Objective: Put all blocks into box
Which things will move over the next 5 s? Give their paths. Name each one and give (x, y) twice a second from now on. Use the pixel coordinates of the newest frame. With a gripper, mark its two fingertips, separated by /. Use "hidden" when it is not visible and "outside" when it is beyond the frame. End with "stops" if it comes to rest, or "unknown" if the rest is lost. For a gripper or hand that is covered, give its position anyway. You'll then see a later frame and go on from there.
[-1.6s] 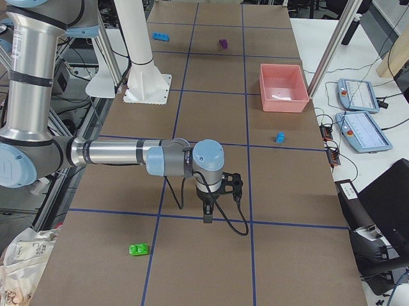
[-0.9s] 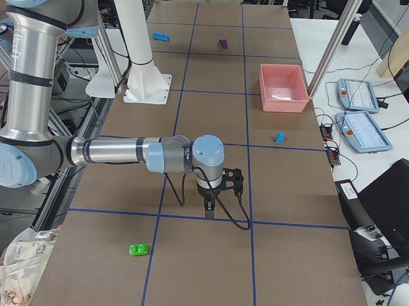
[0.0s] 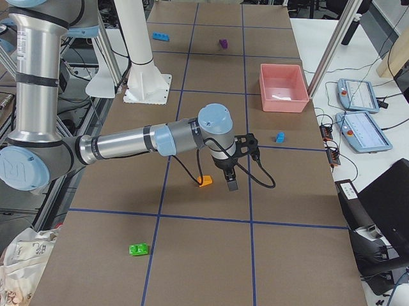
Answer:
orange block: (204, 181) (204, 181) (204, 181) (204, 181) (205, 181) (214, 173) (222, 165) (231, 157) (248, 135) (265, 113) (283, 90)
robot's right gripper: (228, 166)/(234, 188) (230, 161)/(239, 181) (218, 152)/(223, 170) (203, 165)/(207, 181) (199, 170)/(203, 185) (199, 174)/(203, 187) (202, 178)/(204, 184) (222, 159)/(225, 165) (253, 116)/(254, 122) (277, 87)/(277, 92) (282, 83)/(282, 87)

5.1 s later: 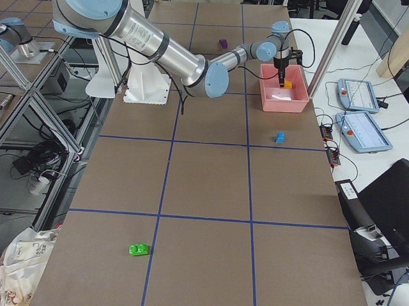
orange block: (286, 85) (281, 90) (275, 96) (273, 98) (273, 98) (273, 98) (273, 98) hidden hidden hidden hidden
purple block: (223, 43) (223, 43) (223, 43) (223, 43) (223, 43) (223, 43) (226, 43) (236, 41) (245, 40) (253, 38) hidden
robot's left gripper: outside outside outside (233, 9)/(224, 13) (229, 25)/(219, 28) (229, 38)/(219, 41) (229, 43)/(220, 46) (227, 44)/(223, 45) (234, 41)/(233, 42) (262, 41)/(263, 42) (279, 55)/(281, 57)
robot's right gripper: (282, 84)/(282, 88) (281, 79)/(281, 89) (277, 76)/(277, 86) (264, 85)/(266, 97) (250, 102)/(254, 116) (244, 111)/(249, 125) (244, 110)/(249, 125) (245, 109)/(249, 124) (245, 110)/(250, 125) (248, 113)/(252, 128) (254, 118)/(259, 133)

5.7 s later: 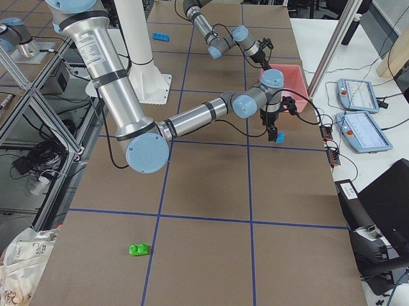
small blue block: (280, 138) (280, 138) (280, 138) (280, 138) (280, 137) (285, 118) (291, 98) (293, 88) hidden hidden hidden
robot's left gripper: (271, 70)/(272, 75) (268, 68)/(269, 75) (259, 57)/(256, 63) (252, 47)/(248, 53) (252, 47)/(248, 53) (252, 47)/(247, 53) (251, 47)/(247, 53) (251, 48)/(247, 53) (251, 48)/(246, 54) (241, 44)/(236, 49) (225, 35)/(219, 40)
robot's right gripper: (265, 125)/(271, 140) (272, 122)/(278, 136) (280, 121)/(285, 134) (280, 126)/(283, 139) (278, 132)/(280, 143) (282, 132)/(283, 137) (291, 103)/(291, 108) (292, 84)/(291, 89) (288, 77)/(285, 88) (280, 69)/(278, 79) (274, 76)/(273, 87)

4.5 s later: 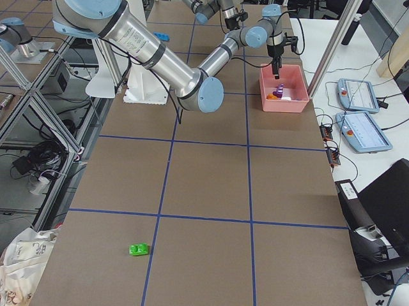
long blue block: (160, 37) (160, 37) (160, 37) (160, 37) (160, 37) (160, 37) (160, 37) (160, 37) (161, 37) (161, 36) (170, 37)
robot's left gripper: (239, 43)/(235, 48) (223, 34)/(218, 39) (205, 32)/(200, 37) (187, 30)/(183, 35) (175, 32)/(171, 39) (170, 33)/(165, 39) (167, 33)/(162, 39) (166, 34)/(161, 39) (165, 35)/(162, 38) (165, 36)/(162, 38) (171, 35)/(170, 37)
robot's right gripper: (279, 69)/(277, 79) (273, 77)/(273, 88) (271, 81)/(271, 93) (272, 81)/(272, 93) stops

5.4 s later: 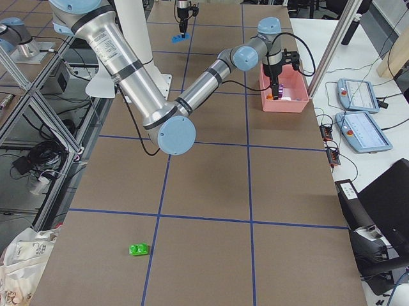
long blue block: (180, 38) (199, 38) (223, 41) (247, 45) (270, 51) (282, 64) (281, 83) stops
robot's left gripper: (185, 36)/(184, 38) (204, 36)/(203, 37) (227, 37)/(226, 38) (251, 40)/(250, 42) (276, 47)/(277, 50) (287, 52)/(288, 55) (282, 49)/(283, 56) (268, 43)/(268, 50) (266, 42)/(265, 48) stops
robot's right gripper: (274, 87)/(276, 100) (268, 106)/(271, 121) (261, 129)/(265, 146) (240, 150)/(246, 168) (221, 168)/(227, 188) (195, 187)/(199, 208) (165, 208)/(166, 232) (134, 227)/(132, 252) (129, 238)/(127, 263) (138, 233)/(136, 258) (149, 228)/(149, 252)

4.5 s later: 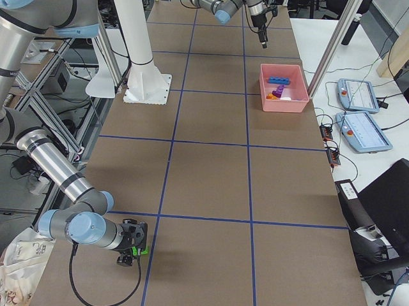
green block: (139, 249) (139, 249) (139, 249) (139, 249) (139, 249) (139, 249) (149, 242) (160, 235) (172, 227) (205, 188) (245, 141)
robot's left gripper: (266, 42)/(265, 48) (265, 40)/(264, 46) (265, 38)/(263, 44) (264, 38)/(262, 42) (264, 37)/(262, 42) (263, 37)/(261, 42) (263, 37)/(261, 42) (261, 37)/(259, 42) (248, 36)/(245, 40) (237, 29)/(231, 34) (239, 12)/(232, 19)
robot's right gripper: (140, 233)/(137, 257) (150, 228)/(149, 252) (140, 236)/(141, 259) (135, 238)/(137, 260) (137, 238)/(138, 259) (140, 240)/(142, 257) (142, 241)/(143, 256) (143, 249)/(144, 257) (169, 230)/(170, 238) (217, 181)/(218, 189) (257, 133)/(258, 140)

